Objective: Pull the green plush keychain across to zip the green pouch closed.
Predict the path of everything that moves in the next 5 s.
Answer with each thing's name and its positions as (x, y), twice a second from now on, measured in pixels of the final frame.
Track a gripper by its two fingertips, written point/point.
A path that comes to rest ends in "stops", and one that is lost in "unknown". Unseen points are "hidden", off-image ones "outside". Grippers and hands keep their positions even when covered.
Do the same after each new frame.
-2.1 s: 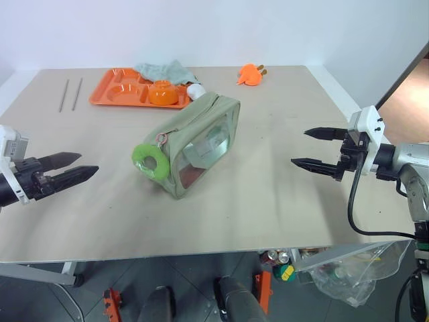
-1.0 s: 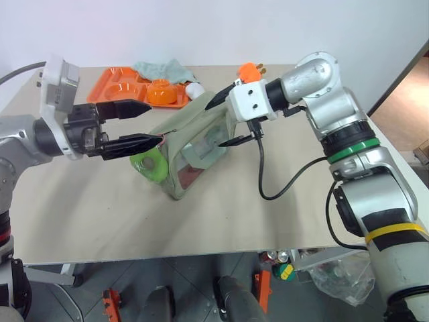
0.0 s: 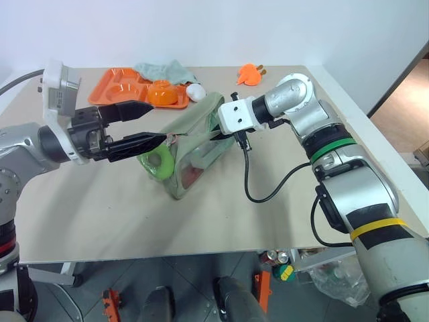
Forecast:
green pouch with clear window: (192, 144) (211, 132) (219, 137) (209, 149) (193, 163) stops
green plush ring keychain: (156, 160) (168, 127) (165, 115) (149, 125) (130, 145) stops
left gripper: (154, 107)/(168, 136) (163, 111)/(176, 140) (162, 107)/(175, 135) (159, 102)/(172, 130) (158, 101)/(172, 128) (158, 104)/(170, 131) (169, 115)/(178, 144) (166, 127)/(174, 155) (120, 122)/(132, 142) (101, 149)/(115, 160) (113, 146)/(124, 154)
right gripper: (211, 131)/(209, 140) (234, 121)/(232, 126) (231, 130)/(229, 134) (211, 143)/(208, 148) (188, 153)/(186, 158) (233, 72)/(227, 111) (262, 132)/(259, 166) (249, 148)/(243, 182) (244, 166)/(241, 170) stops

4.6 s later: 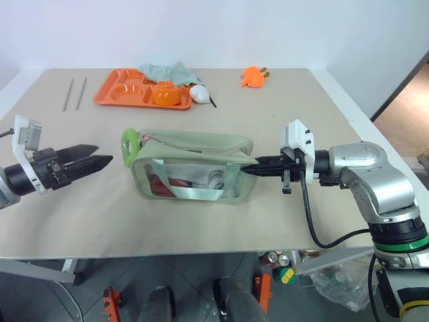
green plush ring keychain: (131, 148) (131, 148) (132, 146) (150, 124) (174, 124) (179, 133) (174, 133) (173, 133) (175, 133) (179, 132) (182, 133)
left gripper: (99, 147)/(113, 157) (116, 145)/(127, 153) (126, 144)/(132, 149) (144, 120)/(147, 122) (169, 113)/(173, 123) (161, 127)/(168, 144) (133, 142)/(142, 160) (132, 155)/(139, 166) (137, 161)/(141, 164) (140, 161)/(144, 164) (143, 161)/(147, 164)
right gripper: (244, 166)/(241, 169) (244, 166)/(240, 169) (243, 166)/(240, 169) (242, 165)/(238, 168) (241, 165)/(238, 167) (239, 164)/(236, 167) (237, 164)/(234, 166) (237, 164)/(234, 166) (247, 155)/(244, 169) (244, 116)/(235, 141) (209, 87)/(193, 103)

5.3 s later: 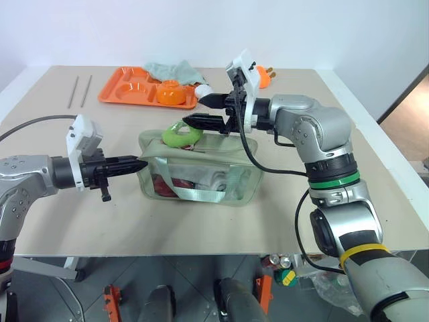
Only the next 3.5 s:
green pouch with clear window: (200, 166) (201, 166) (202, 166) (204, 165) (209, 164) (203, 166) stops
green plush ring keychain: (182, 134) (189, 131) (196, 128) (259, 110) (290, 142) (263, 186) (261, 186) (258, 186)
left gripper: (145, 161)/(148, 163) (146, 161)/(149, 163) (147, 160)/(150, 163) (149, 160)/(153, 162) (153, 162)/(157, 164) (150, 161)/(153, 164) (148, 160)/(152, 163) (133, 149)/(140, 157)
right gripper: (198, 101)/(182, 119) (201, 107)/(191, 120) (205, 113)/(200, 121) (267, 96)/(262, 103) (290, 139)/(288, 144) (262, 183)/(261, 188) (258, 175)/(257, 186) (282, 154)/(279, 174)

